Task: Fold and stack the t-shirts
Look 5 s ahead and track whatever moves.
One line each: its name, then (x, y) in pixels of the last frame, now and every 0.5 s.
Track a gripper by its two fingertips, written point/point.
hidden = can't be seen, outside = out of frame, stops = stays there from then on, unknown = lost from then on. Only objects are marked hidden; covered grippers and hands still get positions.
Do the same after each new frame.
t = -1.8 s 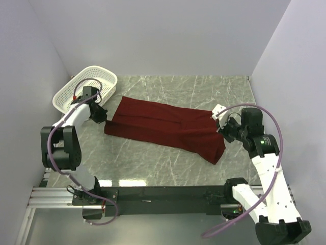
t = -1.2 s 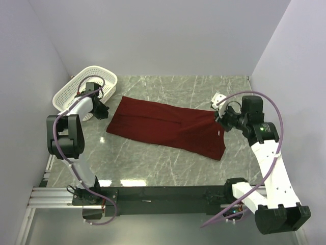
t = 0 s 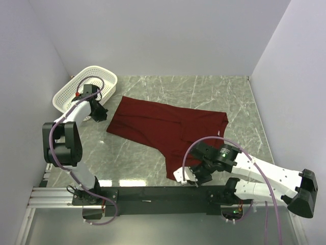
dark red t-shirt: (172, 133) (172, 133) (172, 133) (172, 133) (172, 133) (171, 132) (171, 131) (170, 129) stops
robot's left gripper: (105, 119)/(105, 119) (107, 118)/(107, 118) (115, 120)/(120, 117) (115, 122)/(118, 119) (115, 122)/(119, 120) (116, 122)/(116, 122) (115, 118)/(115, 118) (114, 117)/(114, 117) (115, 112)/(115, 112) stops
robot's right gripper: (194, 183)/(194, 183) (191, 161)/(191, 161) (189, 161)/(189, 161) (190, 161)/(190, 161) (190, 161)/(190, 161) (190, 160)/(190, 160) (195, 145)/(195, 145) (202, 134)/(202, 134) (204, 127)/(204, 127) (204, 127)/(204, 127) (204, 124)/(204, 124)

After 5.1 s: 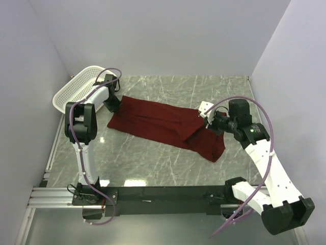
robot's right gripper: (204, 123)/(204, 123) (204, 122)/(204, 122) (205, 120)/(205, 120) (204, 117)/(204, 117) (201, 109)/(201, 109) (199, 104)/(199, 104) (197, 102)/(197, 102) (197, 102)/(197, 102) (197, 105)/(197, 105) (200, 103)/(200, 103) (203, 106)/(203, 106)

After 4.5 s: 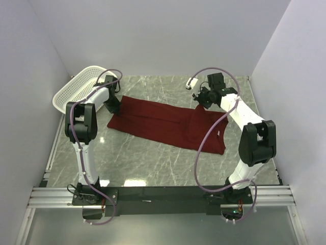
robot's left gripper: (117, 113)/(117, 113) (117, 113)/(117, 113) (117, 113)/(117, 113) (117, 113)/(117, 113) (114, 109)/(120, 106) (136, 101)/(145, 97) (127, 116)/(137, 112) (111, 131)/(119, 124) (113, 132)/(118, 127) (114, 129)/(118, 125) (115, 127)/(116, 125)
robot's right gripper: (200, 103)/(200, 103) (203, 106)/(203, 106) (204, 107)/(204, 107) (204, 106)/(204, 106) (203, 110)/(209, 102) (197, 120)/(203, 113) (203, 129)/(209, 124) (213, 121)/(219, 120) (212, 124)/(217, 123) stops

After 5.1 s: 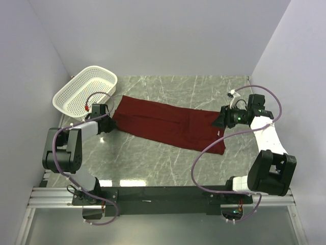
dark red t-shirt: (169, 125) (168, 129) (168, 131) (168, 132) (168, 132) (168, 132) (168, 132) (168, 132) (167, 131) (161, 124) (143, 112)
robot's left gripper: (115, 126)/(116, 126) (114, 139)/(114, 139) (115, 156)/(122, 144) (117, 133)/(129, 123) (164, 108)/(172, 118) (174, 104)/(178, 115) (172, 107)/(176, 116) (170, 110)/(174, 118) (171, 112)/(171, 112) (162, 104)/(162, 104) (137, 94)/(142, 94)

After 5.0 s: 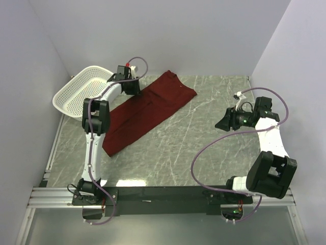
dark red t-shirt: (143, 112) (143, 112) (143, 112) (143, 112) (143, 112) (150, 118) (161, 127) (167, 131) (170, 133) stops
robot's left gripper: (137, 94)/(142, 94) (134, 83)/(144, 84) (93, 96)/(109, 90) (69, 105)/(87, 96) (68, 110)/(86, 100) (72, 109)/(91, 101) (97, 110)/(112, 104) (134, 120)/(147, 115) (147, 95)/(157, 94) (123, 99)/(137, 97) (105, 109)/(120, 105)
robot's right gripper: (215, 126)/(220, 123) (183, 140)/(184, 130) (138, 149)/(134, 140) (122, 156)/(118, 148) (120, 152)/(119, 150) (143, 161)/(143, 161) (179, 168)/(179, 168) (197, 173)/(193, 166) (186, 140)/(190, 130) (163, 114)/(166, 107) (158, 112)/(160, 107)

